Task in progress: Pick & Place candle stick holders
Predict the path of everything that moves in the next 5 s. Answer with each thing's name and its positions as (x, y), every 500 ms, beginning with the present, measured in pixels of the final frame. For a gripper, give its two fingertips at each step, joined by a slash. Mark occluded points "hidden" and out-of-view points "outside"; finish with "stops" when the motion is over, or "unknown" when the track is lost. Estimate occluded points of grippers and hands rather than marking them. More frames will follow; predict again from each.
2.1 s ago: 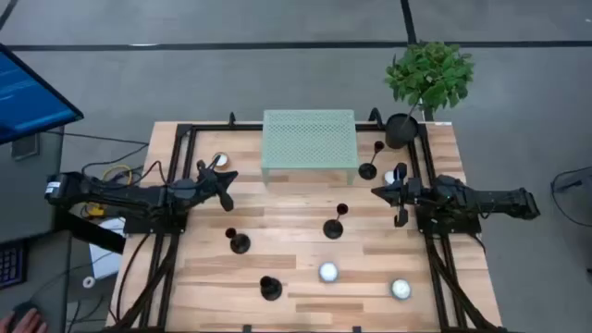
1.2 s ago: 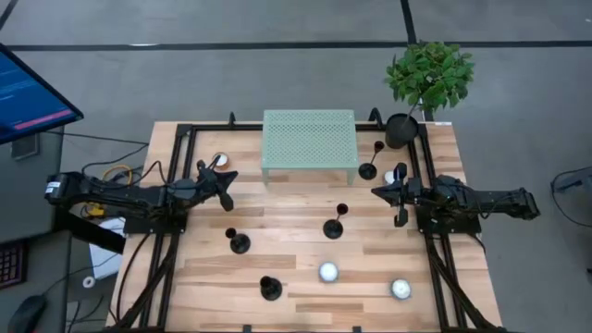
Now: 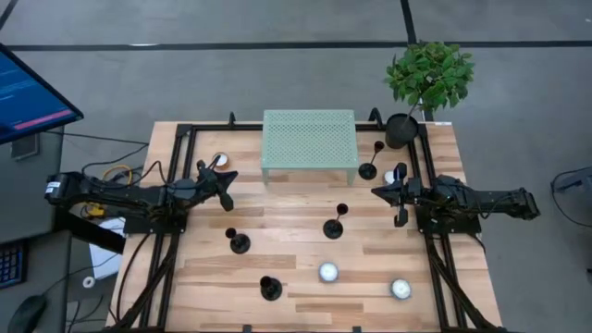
black candlestick holder: (336, 221) (336, 221) (336, 221) (336, 221) (336, 221) (336, 221) (336, 221) (336, 221) (333, 219) (328, 206) (333, 170)
robot's right gripper: (371, 190)/(371, 190) (371, 191)/(371, 191) (383, 177)/(383, 172) (374, 195)/(374, 181) (372, 204)/(371, 189) (355, 222)/(353, 207) (340, 227)/(338, 212) (334, 221)/(334, 211) (333, 219)/(333, 218) (327, 202)/(327, 202) (345, 136)/(345, 135)

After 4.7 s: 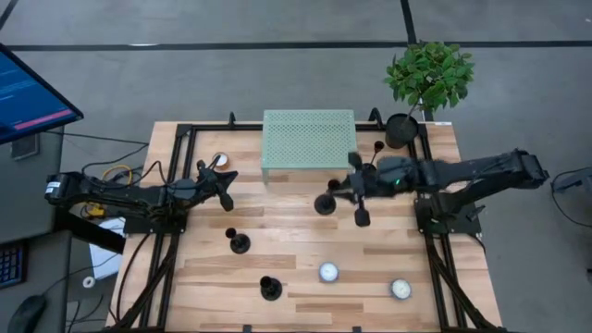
black candlestick holder: (327, 198) (336, 156) (344, 115) (344, 101) stops
robot's right gripper: (328, 189)/(328, 189) (352, 112)/(352, 112) (349, 93)/(350, 93) (342, 91)/(342, 90) (341, 88)/(341, 88) (339, 91)/(340, 90) (337, 93)/(341, 87) (338, 90)/(345, 79) (355, 79)/(363, 67) (397, 80)/(406, 66) (415, 121)/(419, 108)

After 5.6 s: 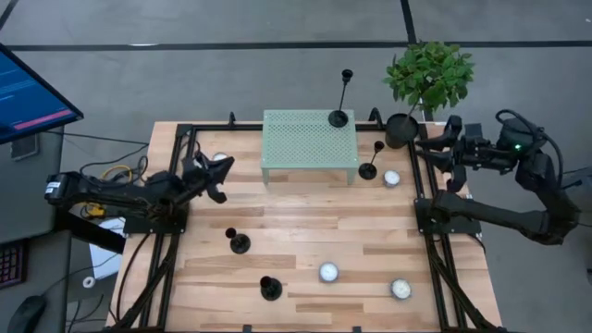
robot's left gripper: (232, 157)/(233, 157) (254, 153)/(254, 153) (278, 169)/(278, 171) (278, 196)/(275, 209) (271, 231)/(267, 246) (263, 250)/(259, 264) (258, 259)/(251, 277) (258, 263)/(251, 282) (256, 267)/(249, 285) (263, 274)/(257, 293) (272, 278)/(267, 296)

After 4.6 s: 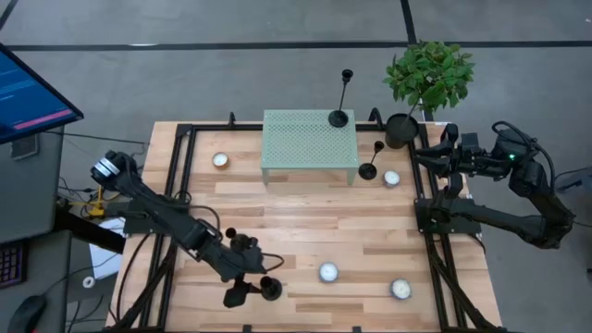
black candlestick holder: (270, 288) (270, 288) (270, 289) (278, 283) (297, 226) (309, 159) (306, 107) (308, 99) (307, 102) stops
robot's left gripper: (264, 275)/(259, 293) (273, 277)/(268, 295) (271, 281)/(270, 287) (276, 276)/(275, 278) (281, 207)/(281, 208) (291, 141)/(292, 142) (288, 88)/(289, 89) (297, 83)/(298, 84) (304, 89)/(305, 89) stops

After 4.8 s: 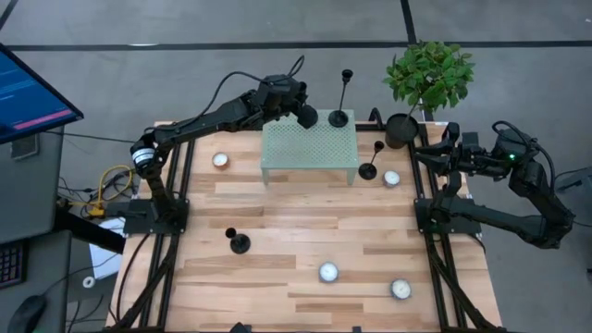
robot's left gripper: (302, 92)/(303, 92) (303, 92)/(305, 93) (303, 91)/(306, 94) (295, 93)/(298, 97) (261, 115)/(262, 115) (265, 151)/(265, 151) (252, 149)/(252, 149) stops
robot's right gripper: (413, 155)/(413, 150) (413, 155)/(413, 150) (413, 155)/(413, 150) (401, 149)/(403, 144) (397, 159)/(405, 150) (387, 168)/(395, 160) (377, 164)/(387, 158) (371, 170)/(382, 166) (368, 168)/(380, 162) (366, 162)/(379, 156) (366, 159)/(377, 153)

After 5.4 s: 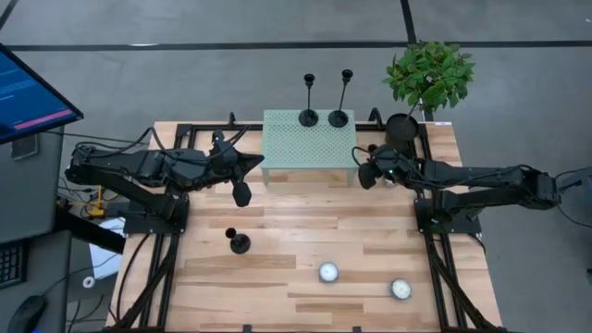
black candlestick holder: (372, 162) (373, 160) (379, 145) (367, 140) (351, 139) (343, 137) stops
robot's right gripper: (367, 159)/(368, 157) (368, 157)/(369, 157) (380, 141)/(380, 141) (389, 113)/(389, 113) (350, 130)/(350, 130) (344, 129)/(344, 129) (342, 129)/(342, 129) (341, 131)/(341, 131) (341, 132)/(342, 131) (340, 135)/(344, 129) (344, 133)/(352, 123)

